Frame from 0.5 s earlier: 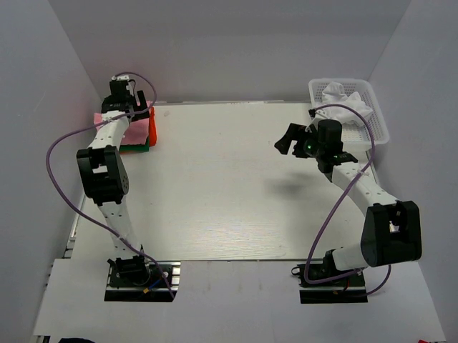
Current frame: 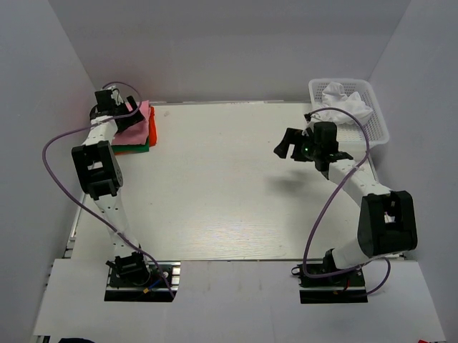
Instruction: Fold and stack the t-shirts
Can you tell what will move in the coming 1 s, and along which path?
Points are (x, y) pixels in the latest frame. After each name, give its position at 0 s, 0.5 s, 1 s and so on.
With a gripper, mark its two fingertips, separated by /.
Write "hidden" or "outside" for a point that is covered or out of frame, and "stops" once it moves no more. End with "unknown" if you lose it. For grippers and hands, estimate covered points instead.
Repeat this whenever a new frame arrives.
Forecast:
robot's left gripper: (127, 127)/(143, 118) (122, 116)/(138, 106) (149, 146)/(166, 141)
robot's right gripper: (275, 150)/(293, 152) (276, 147)/(294, 149) (279, 169)/(295, 171)

